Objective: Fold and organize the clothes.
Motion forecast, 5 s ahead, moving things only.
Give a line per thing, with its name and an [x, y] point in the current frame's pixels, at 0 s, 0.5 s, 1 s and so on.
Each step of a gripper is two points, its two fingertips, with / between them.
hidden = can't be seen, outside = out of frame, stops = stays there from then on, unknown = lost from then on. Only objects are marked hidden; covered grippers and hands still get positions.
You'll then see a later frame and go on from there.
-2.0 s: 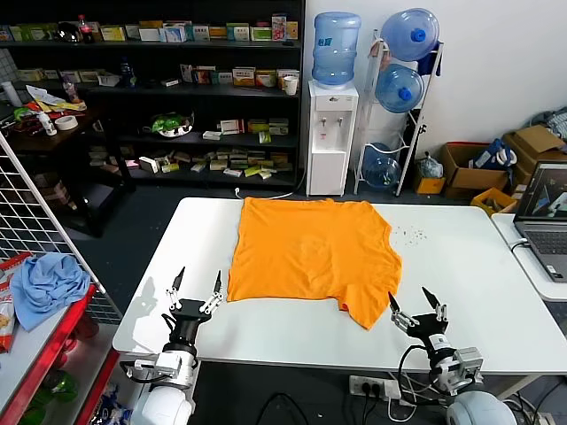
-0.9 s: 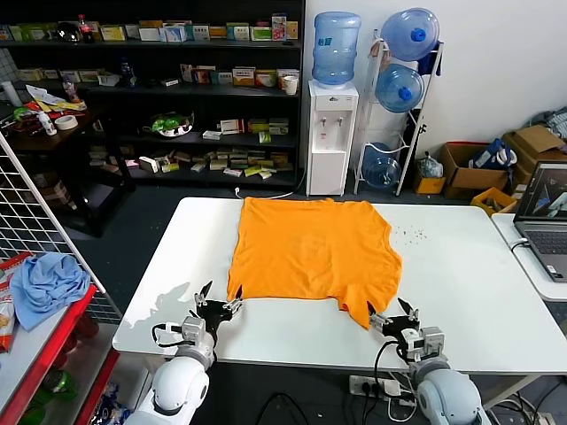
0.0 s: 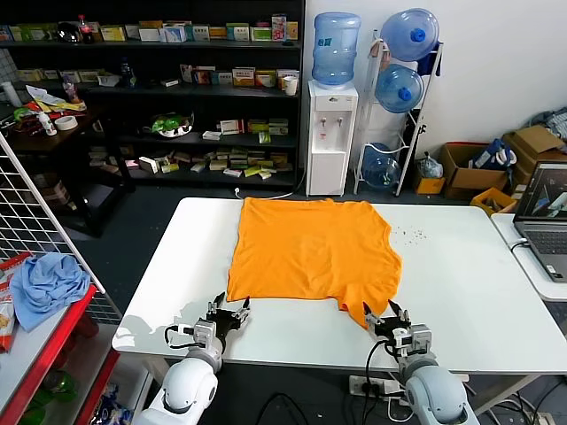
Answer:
orange T-shirt: [316, 254] [315, 256] [317, 263] [321, 278] [324, 293] [323, 277] [323, 269] stops
robot's left gripper: [222, 295]/[248, 300] [230, 300]/[238, 301] [230, 303]/[231, 303] [222, 320]/[224, 321] [220, 335]/[222, 336] [226, 300]/[228, 301] [230, 286]/[232, 287] [224, 280]/[235, 284] [218, 293]/[248, 301] [221, 300]/[248, 305] [228, 307]/[236, 308]
robot's right gripper: [390, 304]/[367, 306] [384, 309]/[380, 309] [391, 316]/[388, 316] [408, 338]/[405, 339] [411, 338]/[408, 339] [409, 300]/[407, 301] [399, 280]/[396, 281] [404, 279]/[388, 283] [427, 299]/[395, 306] [426, 309]/[400, 314] [418, 316]/[412, 317]

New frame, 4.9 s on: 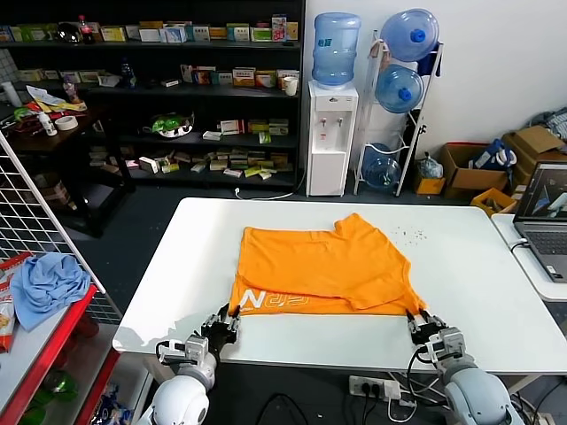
orange T-shirt: [324, 270] [323, 281] [322, 289] [322, 294] [322, 298] [322, 298] [322, 298] [322, 298] [322, 298] [318, 297] [316, 300]
robot's left gripper: [227, 306]/[239, 308] [227, 311]/[229, 311] [225, 323]/[227, 324] [217, 331]/[228, 334] [211, 296]/[241, 304] [209, 269]/[241, 276] [222, 252]/[251, 258] [228, 247]/[256, 251] [230, 251]/[252, 255] [236, 259]/[241, 260] [226, 255]/[228, 255]
robot's right gripper: [420, 314]/[410, 316] [419, 323]/[416, 324] [419, 342]/[416, 343] [432, 341]/[414, 347] [436, 303]/[402, 311] [434, 267]/[401, 272] [415, 249]/[386, 253] [394, 247]/[368, 250] [380, 253]/[363, 255] [373, 254]/[371, 255] [382, 255]/[379, 255]

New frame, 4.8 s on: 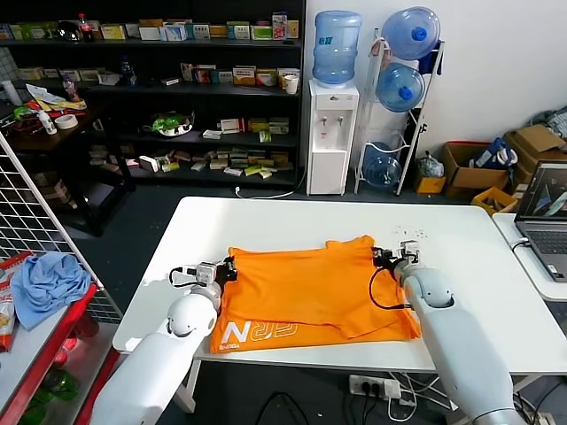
orange T-shirt: [315, 297] [316, 305] [316, 314] [316, 319] [316, 319] [316, 319] [300, 315] [273, 309] [249, 303] [262, 304] [275, 304]
robot's left gripper: [232, 256]/[234, 257] [224, 269]/[226, 269] [231, 305]/[234, 306] [217, 302]/[239, 306] [209, 313]/[240, 314] [218, 317]/[236, 316] [225, 312]/[227, 312] [190, 296]/[192, 296] [158, 273]/[160, 273] [219, 280]/[221, 280] [284, 288]/[287, 288]
robot's right gripper: [376, 251]/[374, 251] [393, 271]/[391, 272] [401, 307]/[397, 308] [408, 314]/[385, 322] [411, 318]/[379, 330] [410, 320]/[378, 332] [409, 319]/[377, 331] [409, 317]/[377, 329] [412, 308]/[379, 319] [422, 292]/[387, 300] [425, 291]/[390, 298]

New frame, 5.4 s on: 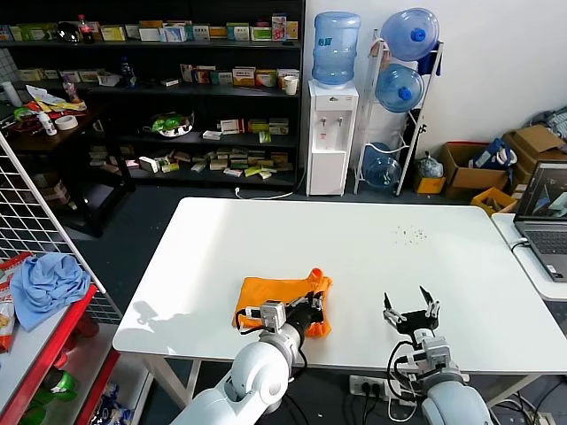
orange T-shirt: [285, 305] [289, 309] [289, 309] [289, 309] [289, 309] [288, 308] [258, 302] [188, 286] [112, 273] [95, 273] [134, 276]
robot's left gripper: [317, 291]/[322, 291] [306, 283]/[330, 283] [241, 290]/[271, 290] [227, 296]/[255, 297] [236, 299]/[260, 300] [247, 300]/[256, 301] [233, 295]/[236, 295] [158, 276]/[161, 276] [71, 254]/[75, 254] [63, 245]/[67, 246] [131, 257]/[134, 258]
robot's right gripper: [423, 289]/[387, 295] [421, 286]/[385, 292] [419, 289]/[384, 296] [420, 291]/[385, 299] [418, 290]/[383, 298] [417, 289]/[383, 297] [413, 286]/[379, 293] [406, 281]/[372, 288] [399, 278]/[366, 286] [398, 282]/[364, 289] [403, 287]/[369, 295]

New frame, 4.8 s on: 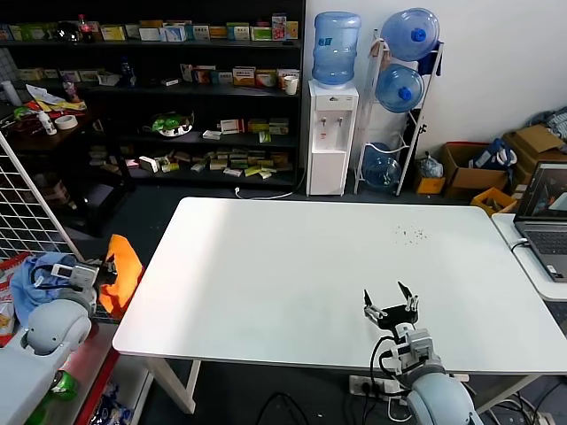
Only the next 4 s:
orange T-shirt: [120, 276] [157, 276] [206, 282] [266, 283] [271, 284] [277, 285] stops
robot's left gripper: [101, 252]/[105, 253] [172, 262]/[175, 263] [233, 271]/[237, 272] [297, 276]/[300, 276] [325, 271]/[345, 269] [256, 270]/[286, 270] [191, 269]/[225, 275] [173, 267]/[208, 275] [171, 266]/[206, 275]
robot's right gripper: [400, 284]/[366, 292] [404, 289]/[370, 297] [410, 289]/[376, 297] [426, 293]/[390, 300] [425, 292]/[390, 299] [419, 286]/[384, 291] [415, 280]/[380, 286] [420, 276]/[385, 281] [420, 274]/[385, 279]

